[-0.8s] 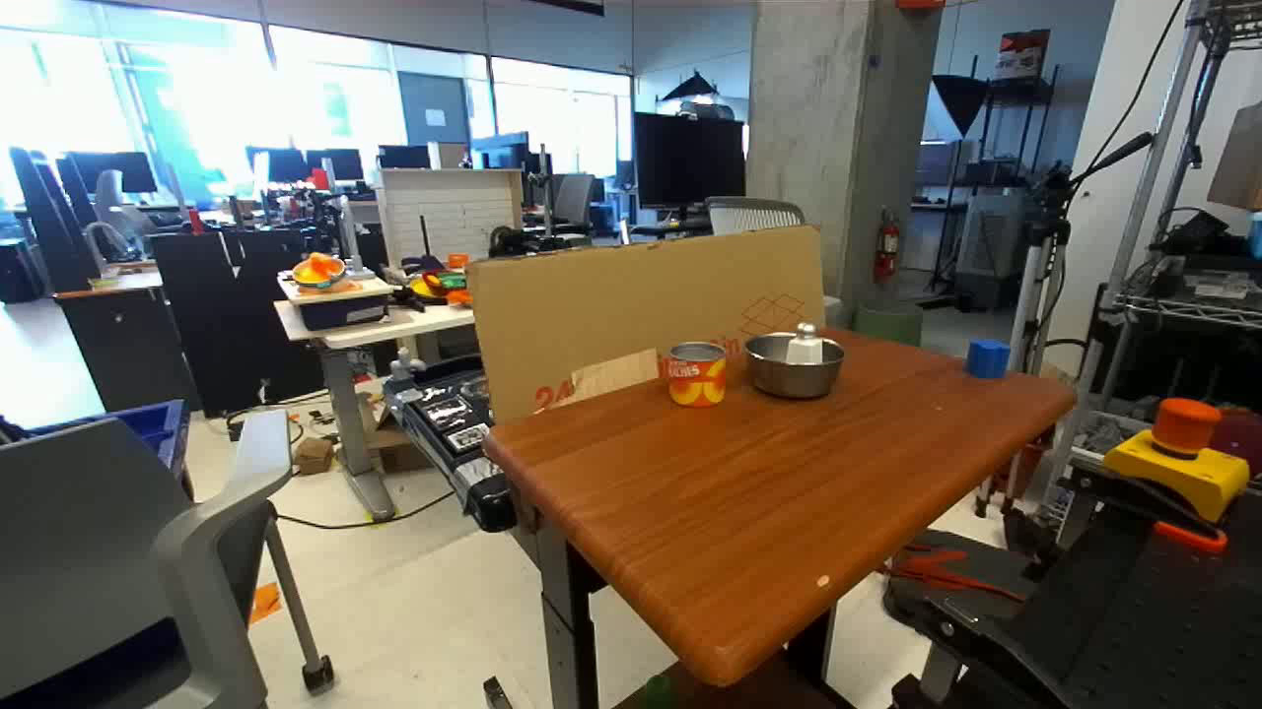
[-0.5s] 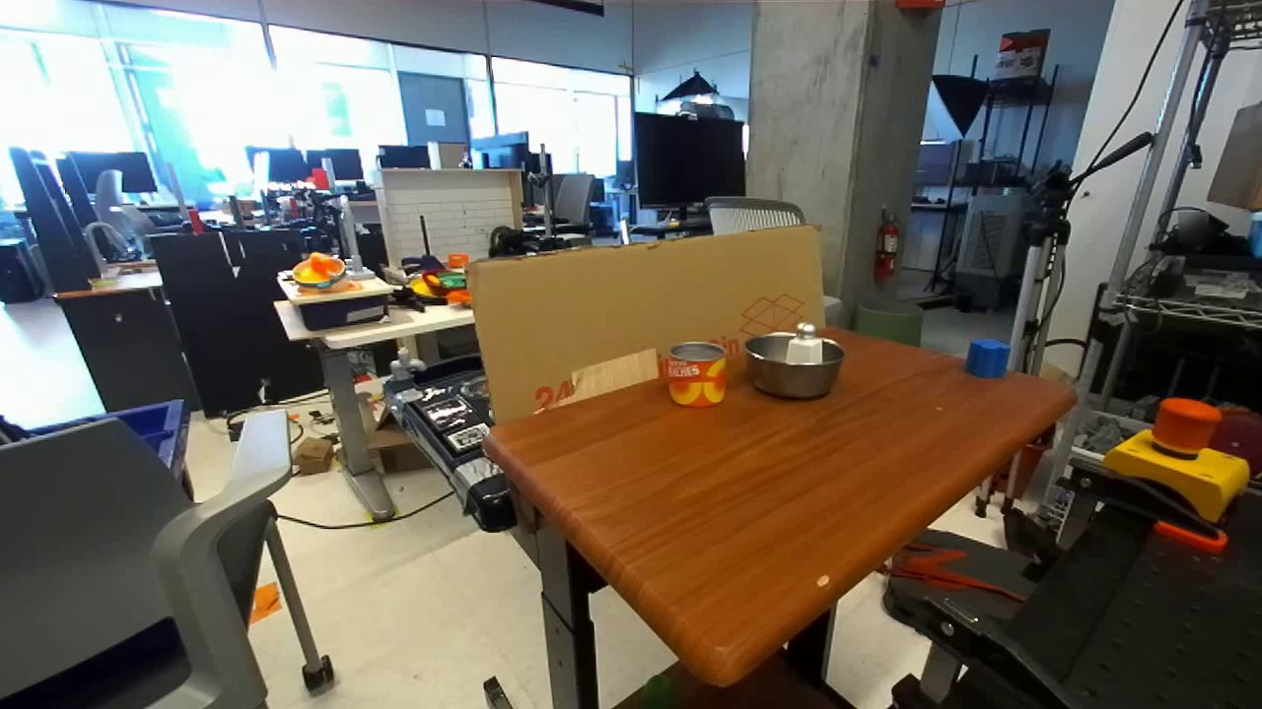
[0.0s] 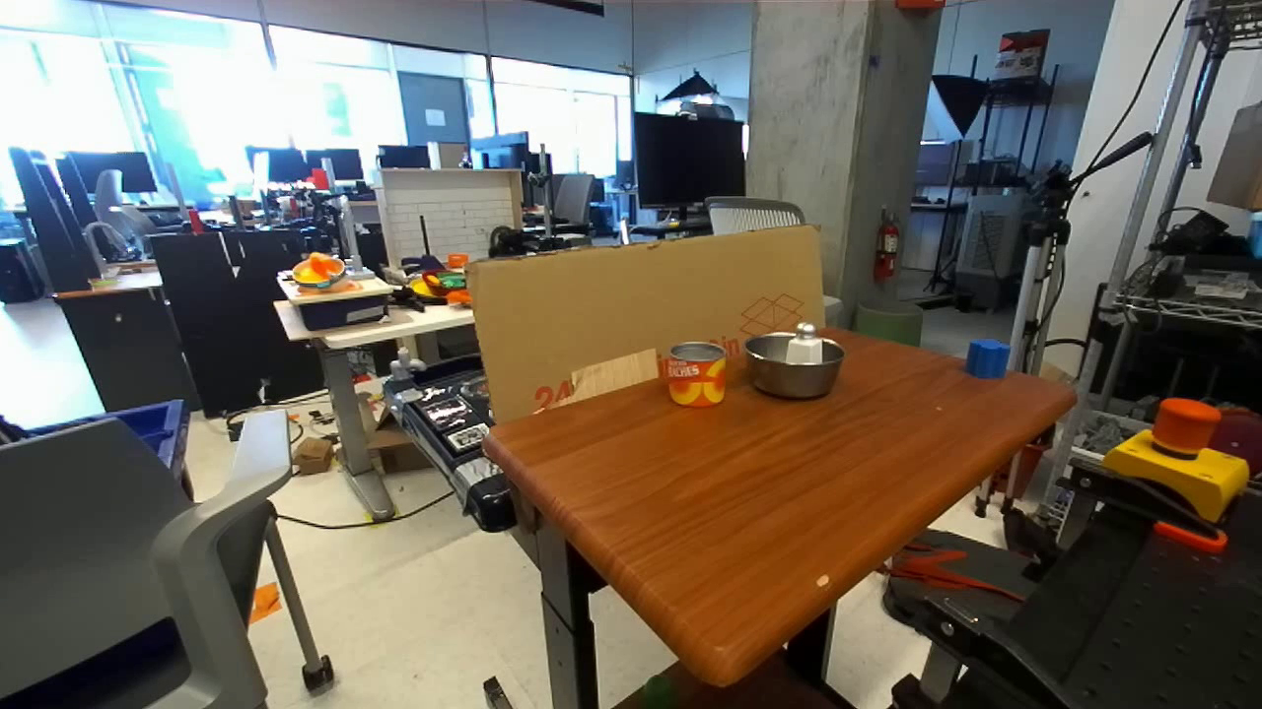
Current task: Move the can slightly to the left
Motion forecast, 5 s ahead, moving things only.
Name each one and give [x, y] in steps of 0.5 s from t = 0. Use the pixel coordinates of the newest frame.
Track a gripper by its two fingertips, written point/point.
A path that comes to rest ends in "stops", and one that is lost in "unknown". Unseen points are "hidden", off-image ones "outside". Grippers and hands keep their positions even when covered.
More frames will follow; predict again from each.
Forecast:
orange peach can: [696, 374] [696, 374] [696, 374] [696, 374] [696, 374] [696, 374] [696, 374] [696, 374] [696, 374] [693, 376] [669, 395]
gripper: outside outside outside [893, 62]/[836, 69] [836, 156]/[783, 178] [806, 209]/[759, 241] [799, 251]/[756, 289] [791, 276]/[752, 317] [776, 289]/[739, 331] [757, 304]/[721, 348] [748, 325]/[710, 366]

